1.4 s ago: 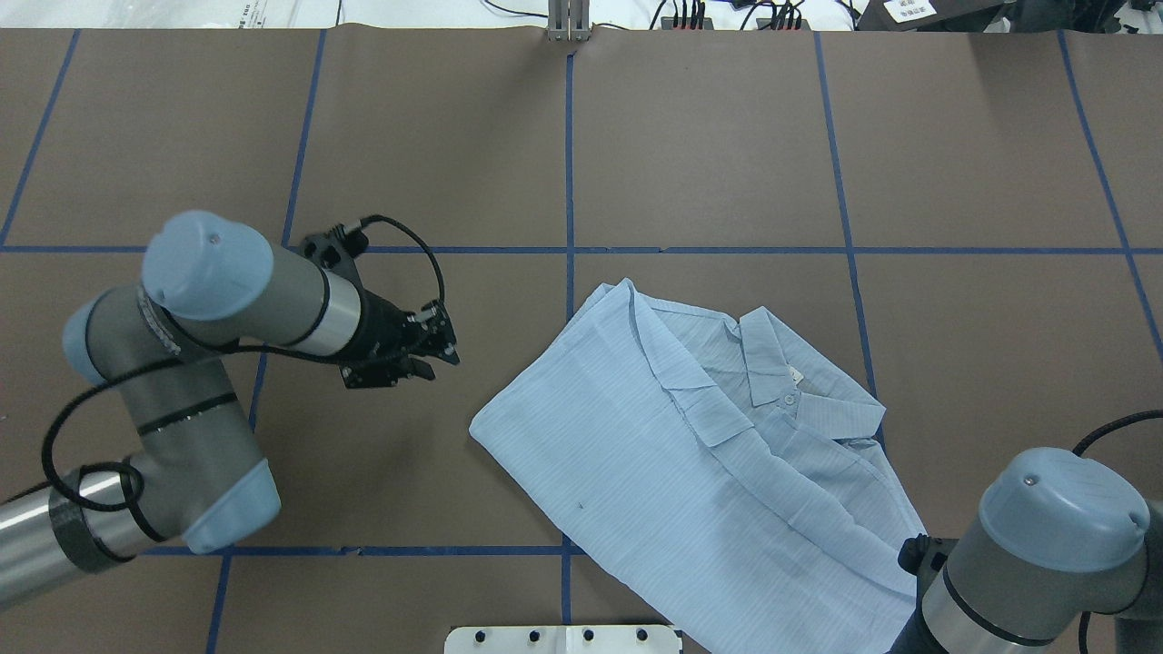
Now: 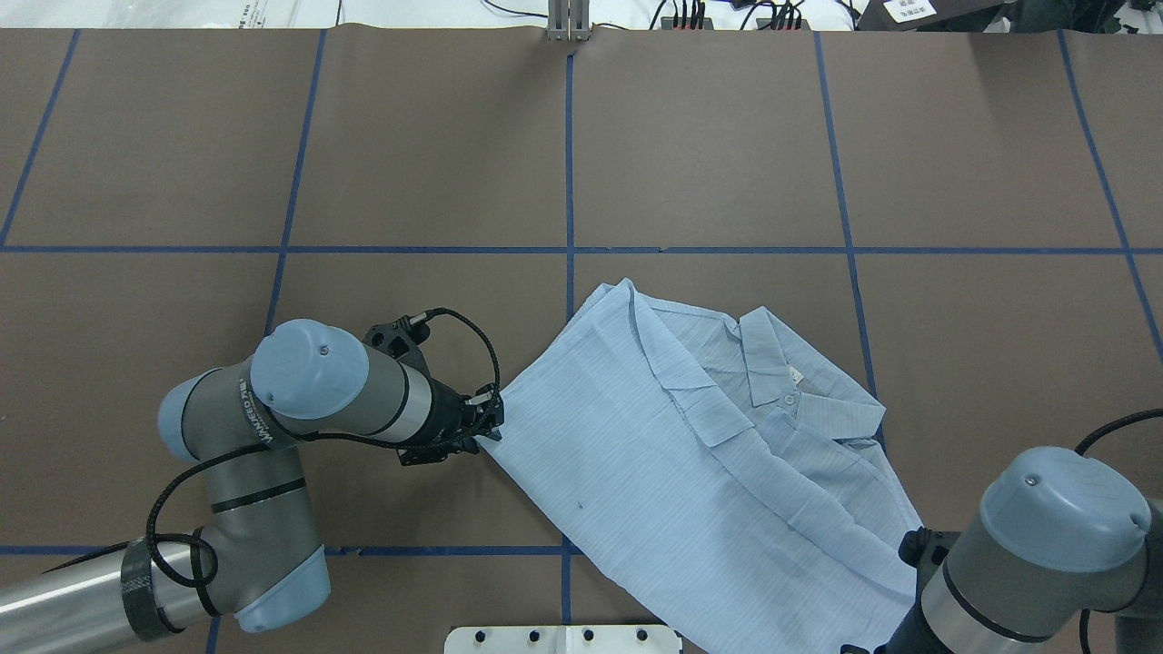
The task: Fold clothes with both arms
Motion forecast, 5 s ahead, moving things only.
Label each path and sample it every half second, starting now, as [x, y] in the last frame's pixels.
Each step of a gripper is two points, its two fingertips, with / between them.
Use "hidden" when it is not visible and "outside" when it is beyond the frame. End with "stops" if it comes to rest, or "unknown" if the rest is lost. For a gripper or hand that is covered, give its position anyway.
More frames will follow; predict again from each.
light blue shirt: [712, 465] [698, 456] [683, 447] [657, 418] [614, 371] [600, 357] stops
robot's left gripper: [478, 446]/[500, 433] [490, 435]/[491, 435] [477, 382]/[477, 382] [473, 267]/[473, 267] [490, 169]/[491, 169] [489, 156]/[495, 152] [418, 162]/[444, 145] [389, 160]/[416, 138] [389, 178]/[415, 158] [404, 197]/[430, 176] [406, 198]/[432, 177]
robot's right gripper: outside outside outside [813, 650]/outside [737, 482]/[811, 537] [684, 384]/[745, 435] [654, 408]/[721, 437] [646, 476]/[717, 463] [636, 496]/[703, 469] [639, 507]/[703, 477] [679, 503]/[742, 471]

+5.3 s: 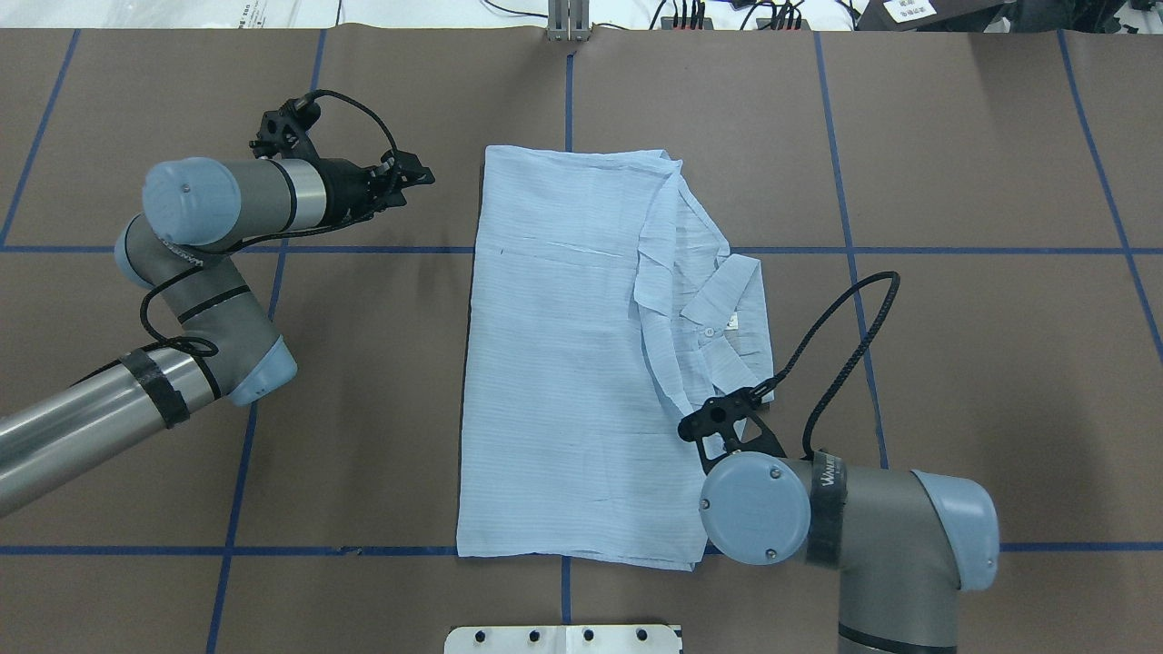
robot's left gripper: [407, 197]/[433, 176] [410, 195]/[436, 175] [397, 215]/[423, 194] [393, 220]/[419, 200] [393, 220]/[419, 200] [392, 221]/[418, 200] [392, 221]/[418, 201] [392, 224]/[419, 203] stops
robot's right gripper: [735, 503]/[800, 471] [759, 510]/[826, 478] [698, 467]/[766, 439] [685, 430]/[751, 406] [706, 409]/[771, 384] [773, 412]/[843, 387] [724, 380]/[793, 355] [672, 351]/[738, 328] [656, 346]/[720, 324] [663, 355]/[725, 332] [695, 355]/[757, 331]

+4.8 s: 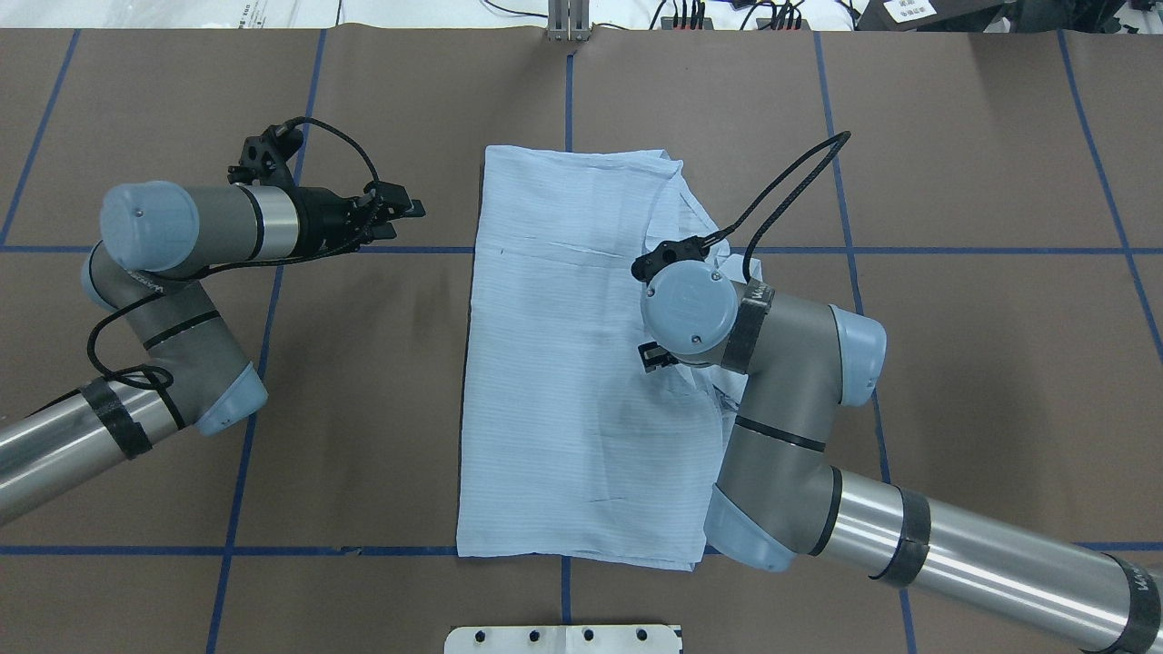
robot's left gripper: [397, 229]/[424, 209] [399, 228]/[425, 208] [403, 227]/[429, 205] [385, 243]/[411, 221] [381, 245]/[407, 222] [381, 244]/[406, 221] [383, 232]/[408, 209] stops
robot's right gripper: [673, 358]/[735, 336] [754, 354]/[816, 326] [771, 363]/[839, 341] [692, 422]/[764, 441] [646, 490]/[700, 547] [638, 511]/[679, 578] [639, 496]/[673, 562] [652, 506]/[685, 568] [660, 511]/[692, 571] [663, 519]/[689, 567] [666, 528]/[684, 563]

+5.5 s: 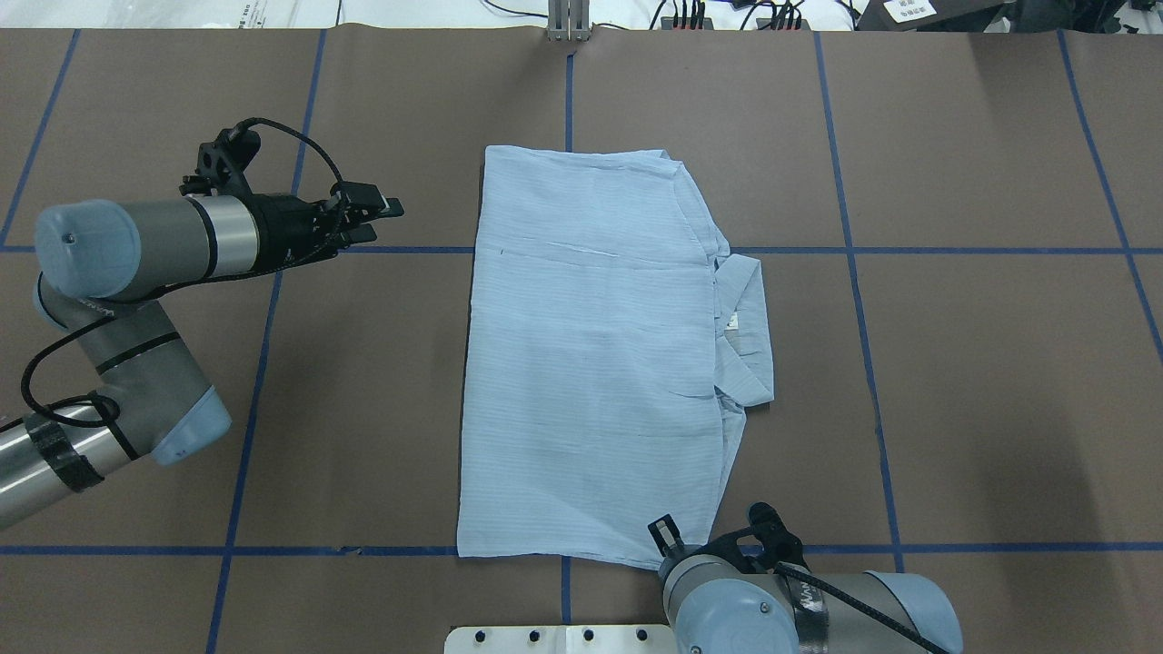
robot's left gripper: [378, 231]/[403, 208] [390, 245]/[415, 221] [392, 366]/[415, 339] [400, 512]/[423, 484] [465, 545]/[491, 518] [467, 544]/[494, 517] [449, 551]/[478, 524] [454, 555]/[481, 531] [456, 558]/[481, 535] [471, 546]/[472, 545] [479, 543]/[479, 543]

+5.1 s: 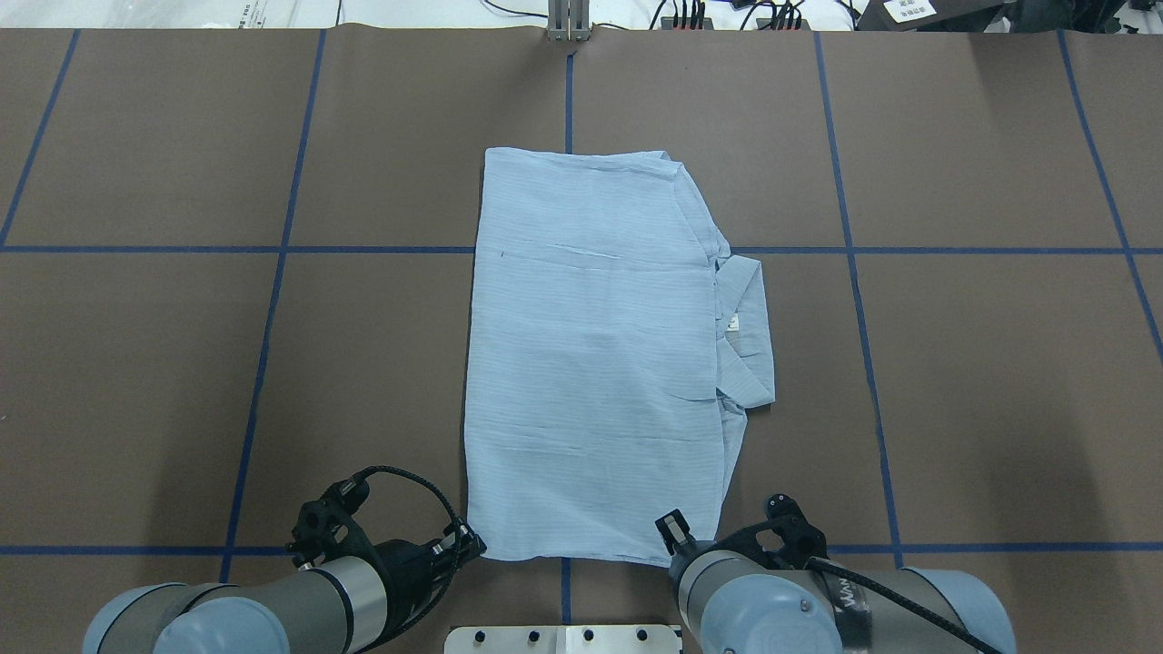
light blue shirt: [602, 358] [605, 336] [608, 304] [609, 276] [611, 255] [611, 244] stops
robot's left gripper: [482, 542]/[482, 542] [496, 467]/[496, 467] [498, 316]/[499, 316] [502, 211]/[502, 211] [517, 158]/[517, 158] [497, 147]/[497, 146] [485, 144]/[486, 144] [449, 136]/[483, 108] [321, 131]/[373, 111] [104, 119]/[162, 123] outside/[39, 159]
robot's right gripper: [684, 557]/[684, 558] [703, 487]/[704, 488] [702, 359]/[702, 360] [692, 220]/[692, 221] [667, 140]/[668, 141] [662, 134]/[662, 135] [661, 137]/[665, 141] [674, 103]/[711, 142] [780, 99]/[835, 127] [976, 98]/[1039, 104] [1098, 107]/outside

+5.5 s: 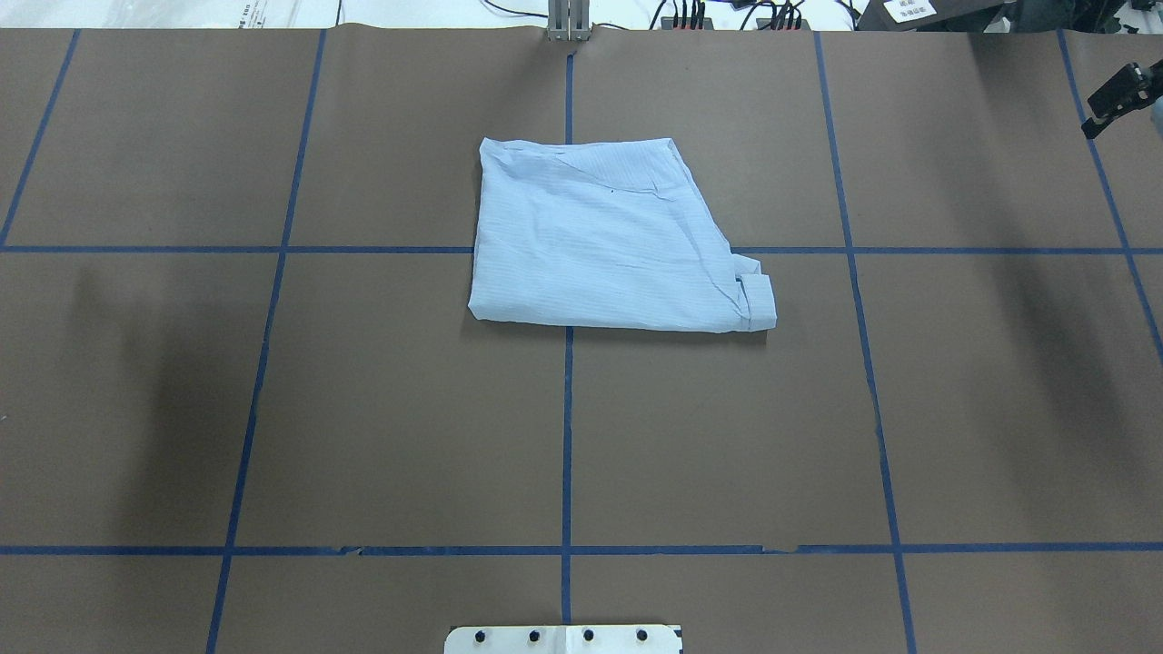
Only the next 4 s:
robot's right gripper: [1087, 136]/[1151, 127] [1083, 163]/[1145, 154] [1082, 166]/[1144, 156] [1075, 176]/[1133, 171] [1075, 178]/[1133, 174] [1075, 177]/[1132, 173] [1075, 177]/[1133, 173] [1082, 179]/[1140, 174] [1098, 179]/[1157, 176]

